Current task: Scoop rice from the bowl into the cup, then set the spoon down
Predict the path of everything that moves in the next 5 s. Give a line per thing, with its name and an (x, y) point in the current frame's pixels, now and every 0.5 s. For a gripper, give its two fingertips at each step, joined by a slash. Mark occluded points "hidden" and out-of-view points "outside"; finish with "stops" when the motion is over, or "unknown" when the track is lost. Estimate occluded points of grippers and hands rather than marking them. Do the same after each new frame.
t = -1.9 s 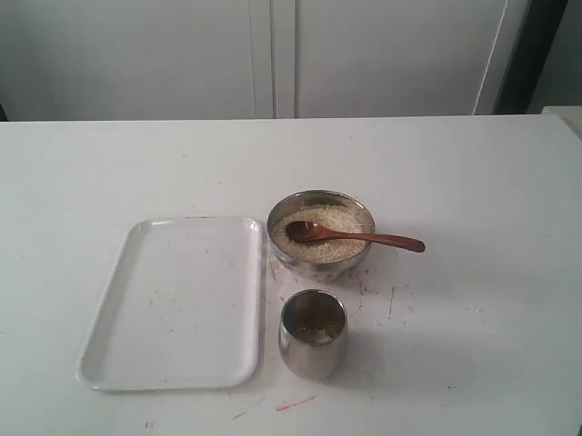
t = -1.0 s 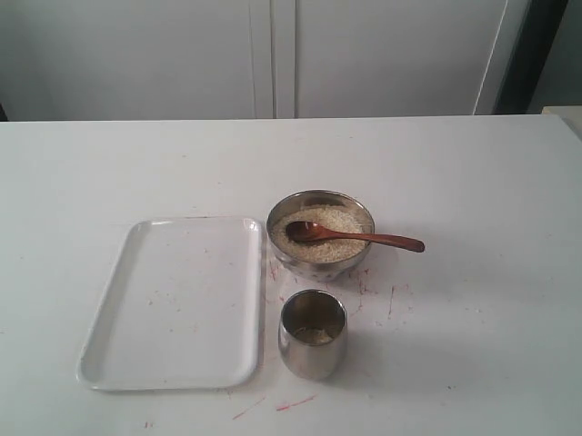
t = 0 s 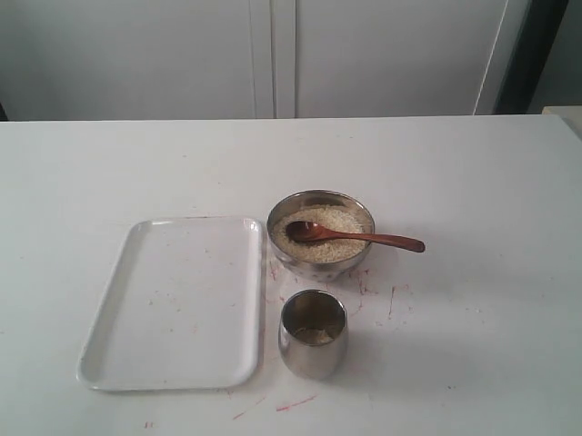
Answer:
brown wooden spoon: (351, 236) (351, 236) (351, 236) (351, 236) (351, 236) (351, 236) (351, 236) (351, 236) (351, 236) (353, 231) (362, 204)
robot's right gripper: outside (453, 222)/(453, 222) (387, 248)/(387, 247) (401, 246)/(413, 216) (393, 266)/(413, 226) (394, 264)/(415, 227) (386, 267)/(409, 234) (380, 272)/(402, 240) (380, 269)/(399, 241) (386, 261)/(394, 250) (396, 232)/(405, 221)

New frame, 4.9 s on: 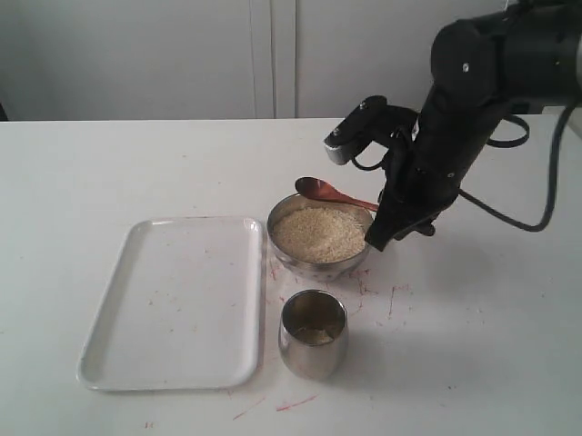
brown wooden spoon: (361, 203) (366, 205) (371, 206) (374, 207) hidden hidden hidden hidden hidden hidden (352, 239)
robot's right gripper: (391, 237)/(399, 227) (413, 212)/(423, 197) (447, 209)/(452, 192) (413, 212)/(415, 196) (416, 200)/(417, 185) (423, 207)/(422, 192) (424, 208)/(422, 193) (420, 223)/(421, 208) (420, 222)/(420, 207) (420, 243)/(421, 228) (387, 254)/(390, 240)

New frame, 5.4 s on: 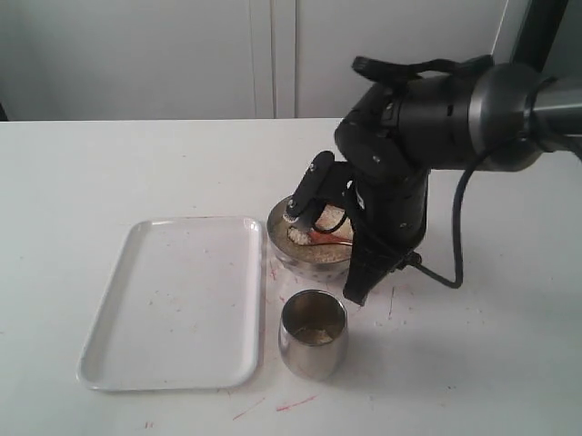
brown wooden spoon: (351, 243) (347, 197) (394, 189) (384, 259) (375, 330) (378, 342) (384, 324) (383, 320) hidden hidden (381, 294)
robot's right gripper: (385, 267)/(392, 254) (380, 229)/(389, 218) (453, 239)/(464, 224) (481, 317)/(495, 299) (474, 434)/(486, 414) (446, 390)/(457, 371) (454, 373)/(464, 353) (463, 354)/(470, 333) (444, 348)/(450, 327) (435, 338)/(440, 317) (453, 336)/(457, 315)

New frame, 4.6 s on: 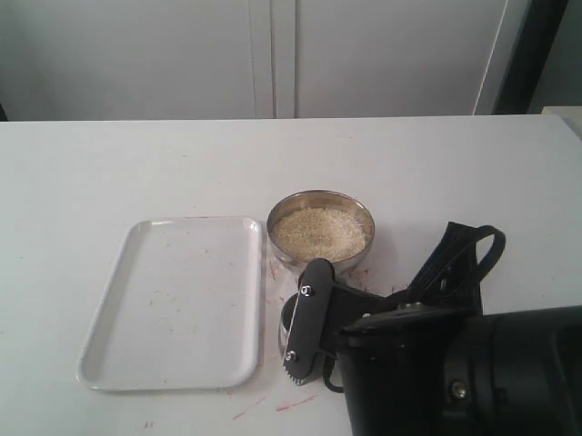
brown wooden spoon: hidden (381, 294) (377, 281) (372, 271) (368, 278) (376, 294) (377, 291) (374, 284) (377, 288) (381, 292) (370, 283)
robot's right gripper: (435, 337)/(440, 316) (456, 325)/(460, 305) (456, 309)/(459, 289) (450, 292)/(453, 272) (452, 299)/(455, 278) (457, 320)/(458, 299) (452, 293)/(451, 273) (451, 291)/(450, 271) (449, 297)/(448, 277) (456, 316)/(460, 295) (462, 398)/(483, 388)

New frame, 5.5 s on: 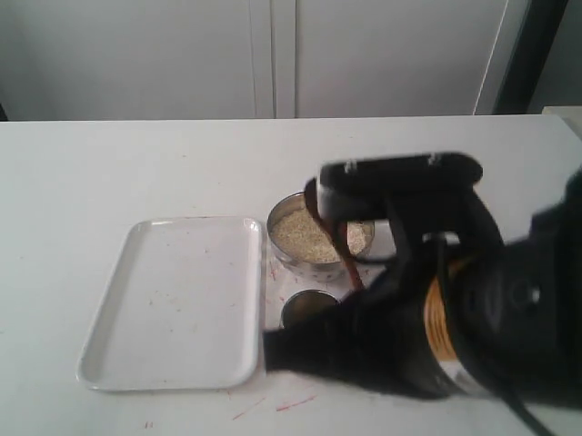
brown wooden spoon: (344, 253) (237, 213) (202, 249) (176, 274) (176, 284) (175, 301) stops
robot's right gripper: (352, 343)/(376, 340) (210, 269)/(232, 266) (155, 322)/(173, 320) (178, 315)/(194, 314) (174, 324)/(190, 323) (164, 336)/(191, 332) (153, 319)/(183, 316) (200, 274)/(228, 256) (269, 292)/(301, 268) (434, 334)/(440, 328) (409, 206)/(414, 199)

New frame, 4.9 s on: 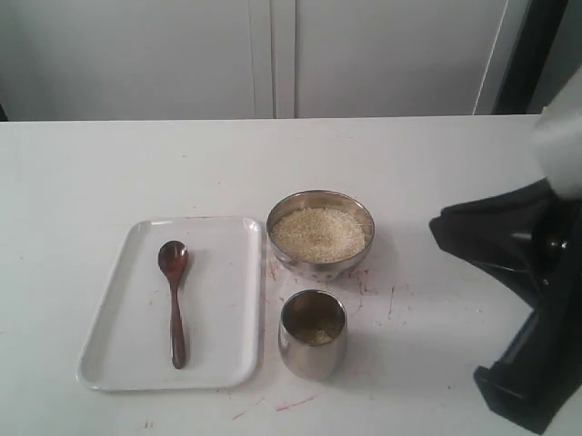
robot's right gripper: (441, 226)/(447, 219) (508, 195)/(513, 192) outside outside outside outside outside outside stops

